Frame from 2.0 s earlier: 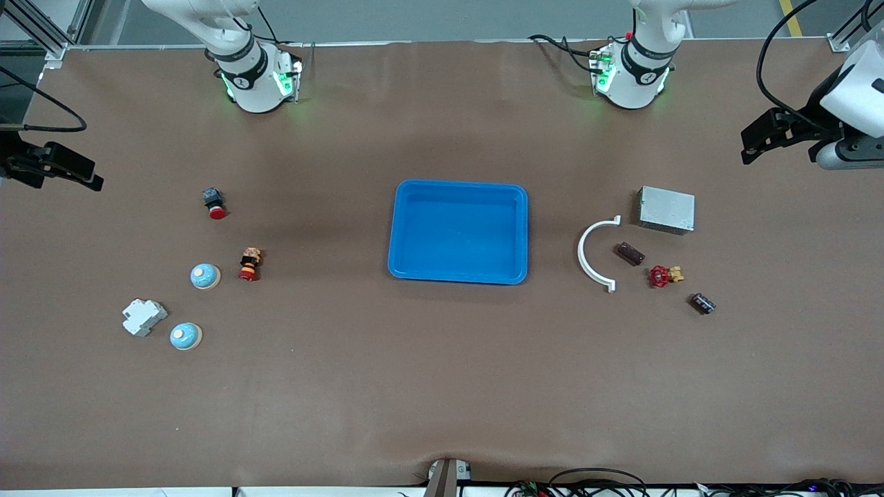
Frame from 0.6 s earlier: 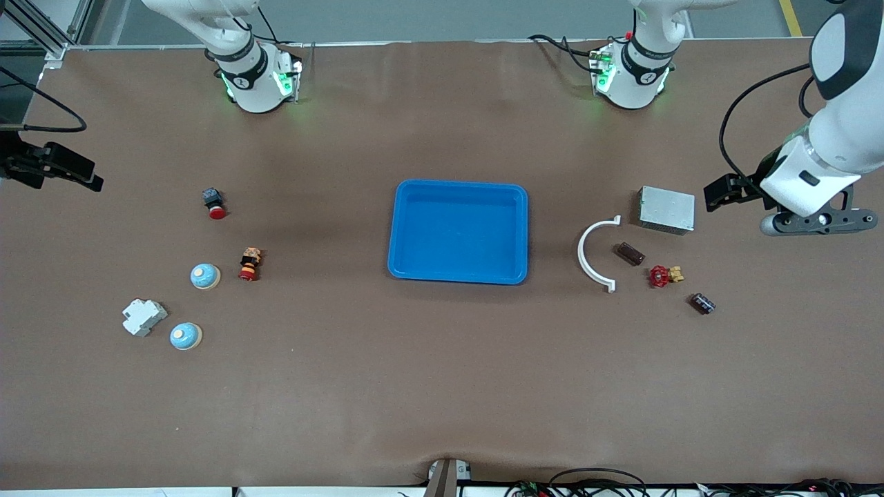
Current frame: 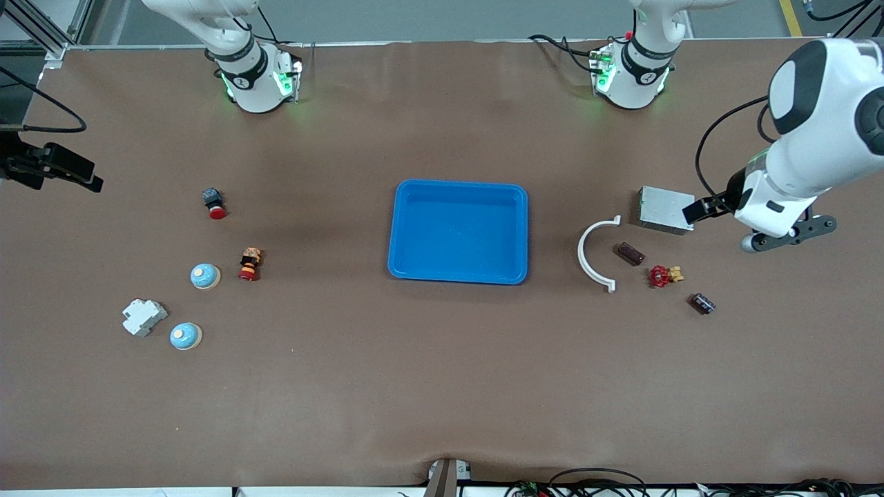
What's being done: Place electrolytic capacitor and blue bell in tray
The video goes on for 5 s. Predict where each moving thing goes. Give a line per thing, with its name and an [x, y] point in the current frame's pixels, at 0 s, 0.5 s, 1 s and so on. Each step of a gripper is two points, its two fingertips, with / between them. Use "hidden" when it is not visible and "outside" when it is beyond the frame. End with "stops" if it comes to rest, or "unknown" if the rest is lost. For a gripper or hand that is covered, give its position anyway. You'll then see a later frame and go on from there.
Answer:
blue bell: [204, 276] [204, 276] [204, 276] [204, 276] [204, 276] [204, 276] [204, 276] [204, 276] [205, 277] [206, 273] [232, 256]
dark brown electrolytic capacitor: [630, 254] [630, 254] [630, 254] [630, 254] [630, 254] [630, 254] [631, 256] [635, 259] [627, 252] [573, 229] [522, 213]
robot's left gripper: [690, 217]/[734, 203] [662, 223]/[698, 203] [650, 228]/[681, 204] [640, 236]/[666, 211] [633, 251]/[656, 225] [628, 258]/[650, 232] [626, 262]/[643, 242] [632, 263]/[640, 254] [637, 257]/[646, 247] [571, 234]/[579, 223] [514, 210]/[522, 200]
robot's right gripper: [45, 185]/[100, 187] [45, 185]/[100, 187] [78, 214]/[127, 217] [152, 237]/[190, 241] [175, 262]/[210, 267] [190, 272]/[223, 277] [187, 276]/[219, 281] [189, 275]/[221, 280] [195, 276]/[220, 280] [196, 274]/[219, 278] [214, 252]/[239, 260]

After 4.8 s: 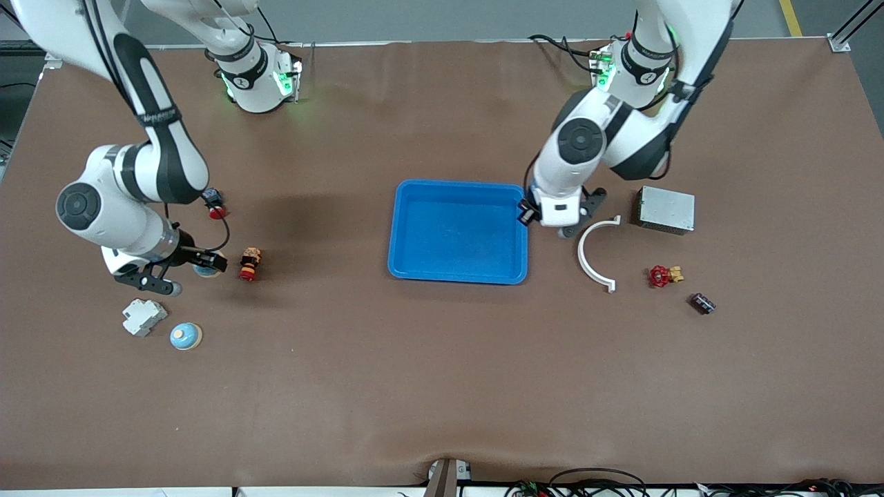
blue bell: [207, 264] [266, 245] [326, 227] [383, 210] [405, 209] [426, 209] [433, 210] stops
dark brown electrolytic capacitor: [528, 211] [514, 216] [501, 221] [488, 225] stops
small black electrolytic capacitor: [703, 302] [703, 302] [703, 302] [703, 302] [703, 302] [703, 302] [703, 304] [703, 306] [668, 299] [632, 292] [588, 282]
robot's left gripper: [531, 216]/[540, 206] [504, 212]/[512, 202] [495, 219]/[506, 202] [526, 254]/[542, 221] [629, 280]/[647, 245] [688, 295]/[708, 262] [696, 304]/[713, 279] [700, 306]/[714, 286] [695, 305]/[702, 295] [659, 298]/[665, 286] [587, 280]/[593, 268]
robot's right gripper: [198, 262]/[222, 268] [265, 233]/[289, 245] [339, 202]/[361, 218] [378, 201]/[397, 219] [404, 201]/[421, 219] [423, 199]/[439, 217] [432, 203]/[446, 220] [432, 204]/[446, 222] [431, 204]/[445, 222] [431, 197]/[452, 221] [418, 200]/[443, 224]

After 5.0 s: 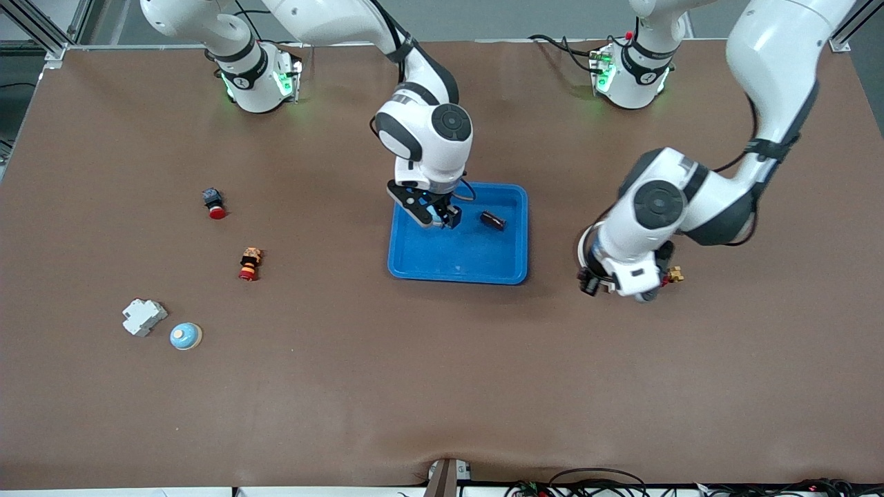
blue bell: [185, 335] [185, 335] [185, 335] [185, 335] [185, 335] [185, 335] [185, 335] [185, 335] [185, 335] [188, 337] [206, 338]
small black electrolytic capacitor: [588, 282] [536, 266] [513, 260] [494, 255] stops
robot's left gripper: [587, 280]/[593, 268] [532, 260]/[537, 248] [497, 247]/[502, 235] [495, 259]/[503, 238] [503, 279]/[517, 246] [535, 287]/[560, 258] [583, 278]/[619, 251] [654, 278]/[701, 255] [729, 223]/[790, 211] [747, 172]/[810, 161] [752, 159]/[814, 151]
robot's right gripper: [418, 200]/[443, 224] [320, 226]/[355, 246] [210, 258]/[250, 270] [155, 273]/[196, 281] [138, 291]/[175, 298] [154, 314]/[189, 321] [159, 325]/[193, 332] [169, 332]/[202, 339] [169, 335]/[203, 341] [177, 337]/[199, 342] [193, 338]/[215, 345]

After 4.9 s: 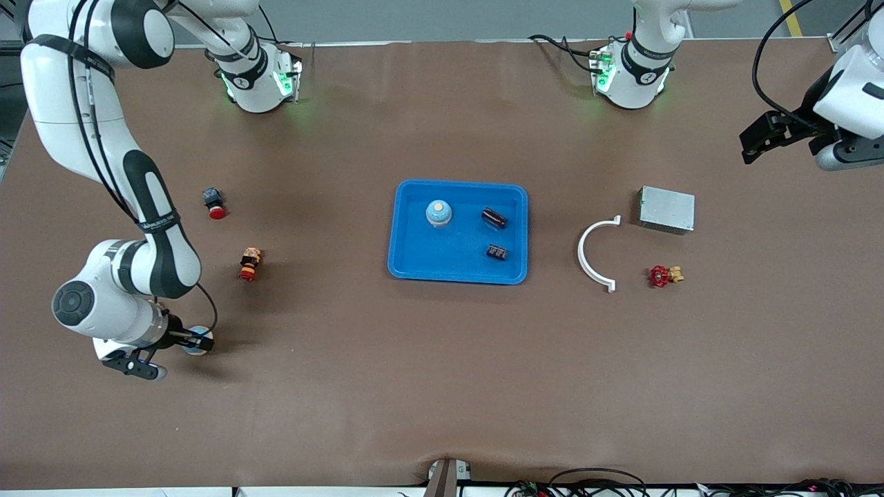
blue bell: [196, 340] [265, 331] [341, 297] [393, 264] [417, 251] [425, 250] [428, 250] stops
robot's left gripper: [748, 159]/[810, 150] [756, 170]/[817, 163] [752, 180]/[813, 174] [753, 181]/[814, 175] [753, 181]/[814, 175] [755, 181]/[816, 175] [758, 181]/[819, 174] [759, 180]/[820, 174] [761, 178]/[822, 171] [762, 172]/[823, 165] [764, 170]/[826, 163]
robot's right gripper: [187, 339]/[209, 346] [255, 329]/[275, 342] [333, 295]/[351, 312] [387, 250]/[404, 268] [413, 239]/[428, 257] [418, 240]/[433, 258] [422, 242]/[436, 260] [424, 242]/[439, 259] [425, 243]/[439, 260] [423, 238]/[442, 262] [421, 236]/[442, 261]

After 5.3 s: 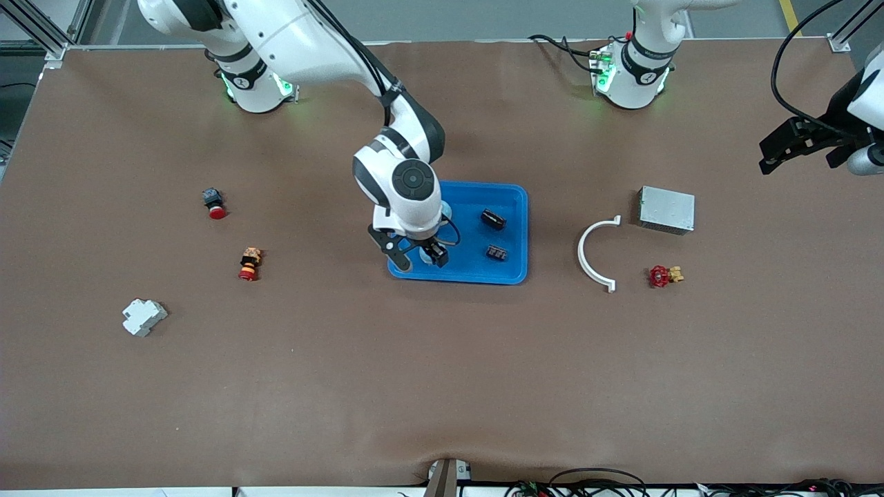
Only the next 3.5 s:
robot's right gripper: [413, 233]/[436, 259] [342, 238]/[375, 262] [238, 261]/[280, 272] [149, 254]/[196, 257] [93, 230]/[145, 230] [58, 207]/[113, 207] [41, 195]/[99, 195] [28, 194]/[88, 194]

